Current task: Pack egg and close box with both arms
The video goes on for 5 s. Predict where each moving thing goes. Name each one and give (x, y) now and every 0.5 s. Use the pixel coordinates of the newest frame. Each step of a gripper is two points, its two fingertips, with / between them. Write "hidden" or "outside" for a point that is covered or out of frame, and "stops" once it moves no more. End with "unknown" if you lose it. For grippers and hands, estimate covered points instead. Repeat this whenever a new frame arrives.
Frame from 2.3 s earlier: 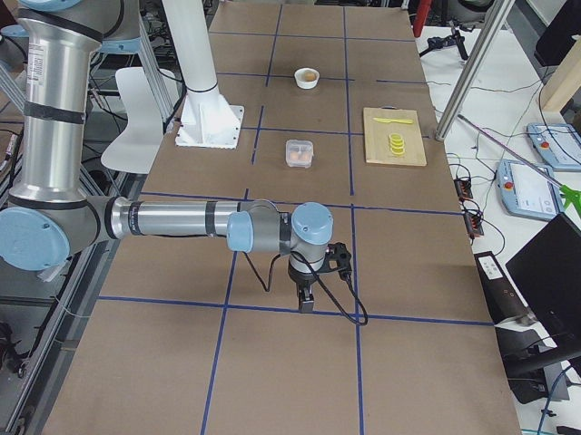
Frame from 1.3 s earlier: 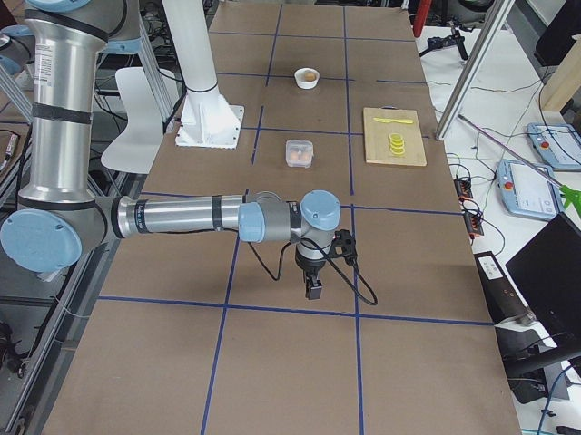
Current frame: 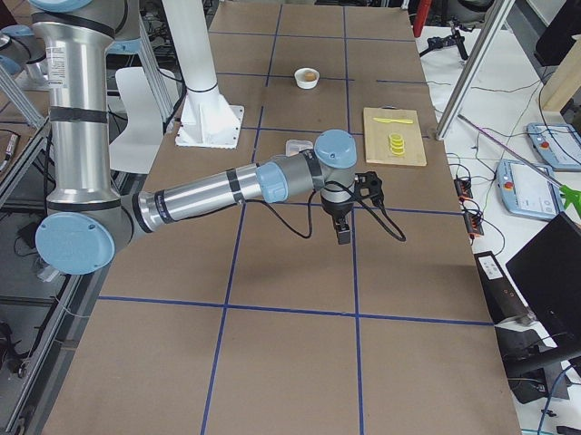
robot's left gripper: outside/(336, 0) (331, 30)/(321, 33) (318, 57)/(312, 64) (308, 72)/(306, 77) stops

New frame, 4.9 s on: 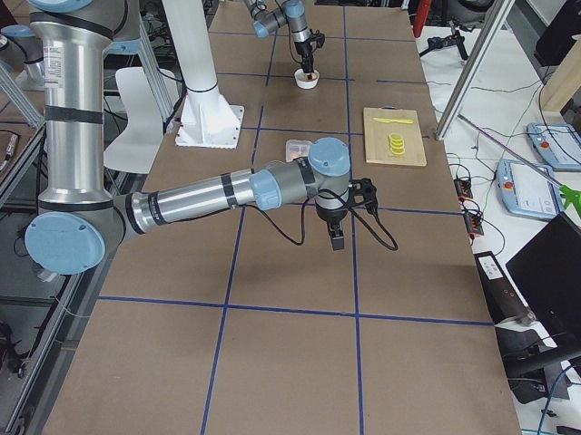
brown egg: (309, 76) (312, 73) (315, 70) (312, 85) (307, 101) (302, 116) (301, 126) (301, 135) (300, 138) stops
robot's left gripper: (309, 77)/(307, 81) (308, 69)/(305, 73) (315, 71)/(311, 73) (321, 84)/(315, 85) (307, 101)/(299, 101) (306, 118)/(296, 120) (305, 131)/(296, 133) (304, 136)/(294, 138) (302, 139)/(292, 141) stops

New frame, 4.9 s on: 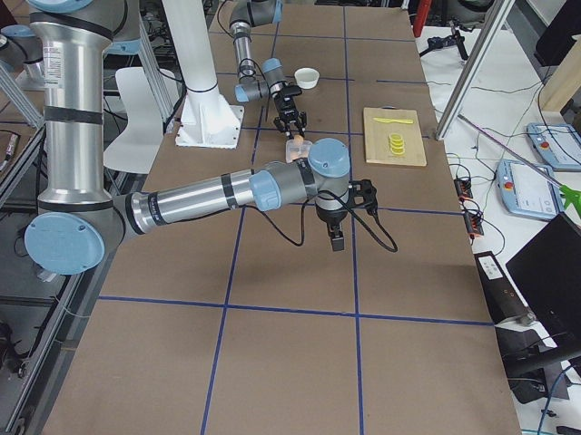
robot's left gripper: (301, 140)/(291, 143) (303, 137)/(285, 141) (308, 130)/(289, 135) (324, 105)/(306, 112) (353, 48)/(340, 58) (359, 8)/(349, 19) outside outside stops
robot's right gripper: (330, 219)/(336, 247) (330, 219)/(336, 247) (330, 219)/(336, 247) (330, 219)/(336, 247) (329, 220)/(335, 248) (329, 221)/(335, 248) (330, 219)/(335, 247) (327, 207)/(332, 234) (315, 176)/(316, 199) (305, 151)/(304, 172) (307, 129)/(306, 150)

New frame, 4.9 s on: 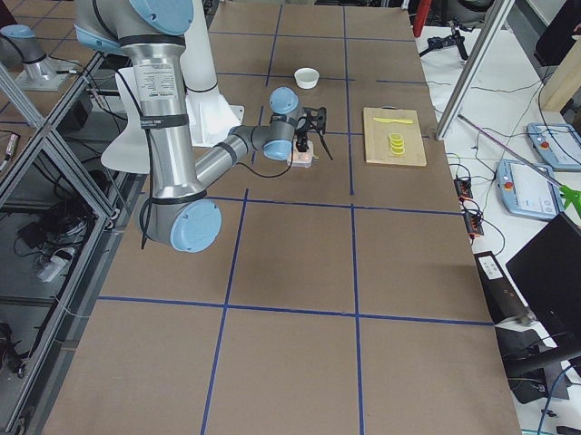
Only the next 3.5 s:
robot's right gripper: (307, 128)/(305, 150) (317, 147)/(316, 166) (327, 189)/(332, 210) (330, 241)/(338, 267) (312, 267)/(317, 296) stops

